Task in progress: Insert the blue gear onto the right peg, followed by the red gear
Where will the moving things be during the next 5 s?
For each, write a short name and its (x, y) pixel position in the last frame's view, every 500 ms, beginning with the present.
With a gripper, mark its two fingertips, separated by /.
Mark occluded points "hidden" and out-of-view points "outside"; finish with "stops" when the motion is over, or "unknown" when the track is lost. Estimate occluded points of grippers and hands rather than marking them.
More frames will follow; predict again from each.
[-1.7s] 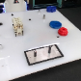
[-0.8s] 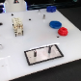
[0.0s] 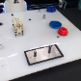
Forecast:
blue gear: (56, 25) (56, 25) (56, 25) (56, 25) (56, 25) (56, 25) (57, 25) (59, 23) (62, 20) (60, 19) (59, 21)
gripper: (64, 9)/outside (59, 19)/(74, 17) (53, 25)/(68, 23) (51, 25)/(66, 23) (51, 25)/(66, 23) (51, 25)/(66, 23) (51, 25)/(65, 24) (54, 25)/(64, 24) (56, 20)/(67, 19) (54, 19)/(66, 18) (52, 22)/(66, 20)

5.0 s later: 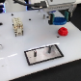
blue gear: (59, 21) (58, 29) (56, 38) (55, 44) (53, 45) (52, 46) (51, 47) (51, 49) (50, 51) stops
gripper: (52, 22)/(66, 20) (50, 29)/(66, 27) (49, 40)/(65, 38) (45, 47)/(61, 45) (43, 48)/(59, 46) (43, 48)/(58, 45) (42, 49)/(57, 47) (42, 52)/(57, 49) (42, 54)/(57, 52) (42, 50)/(64, 47) (43, 39)/(64, 35)

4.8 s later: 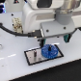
red gear: hidden hidden (63, 32) (63, 32) (63, 32) (63, 32) (63, 32) (63, 32) (66, 29) (67, 24) (64, 24)
gripper: (43, 44)/(65, 40) (45, 34)/(65, 31) (52, 28)/(70, 25) (59, 26)/(76, 24) (58, 29)/(74, 27) (54, 32)/(71, 30) (54, 34)/(71, 32) (57, 33)/(69, 32) (62, 30)/(70, 29) (63, 25)/(72, 23) (58, 25)/(68, 23)

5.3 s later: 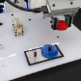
red gear: (62, 25) (60, 35) (57, 43) (55, 45) (54, 45) (54, 45) (54, 44) (54, 42) (52, 46) (52, 44) (51, 46)
gripper: (55, 27)/(66, 26) (53, 37)/(64, 35) (50, 46)/(61, 44) (47, 47)/(58, 46) (47, 47)/(58, 46) (46, 47)/(57, 46) (47, 45)/(58, 43) (46, 45)/(57, 43) (44, 48)/(55, 46) (45, 45)/(56, 43) (44, 48)/(55, 46)

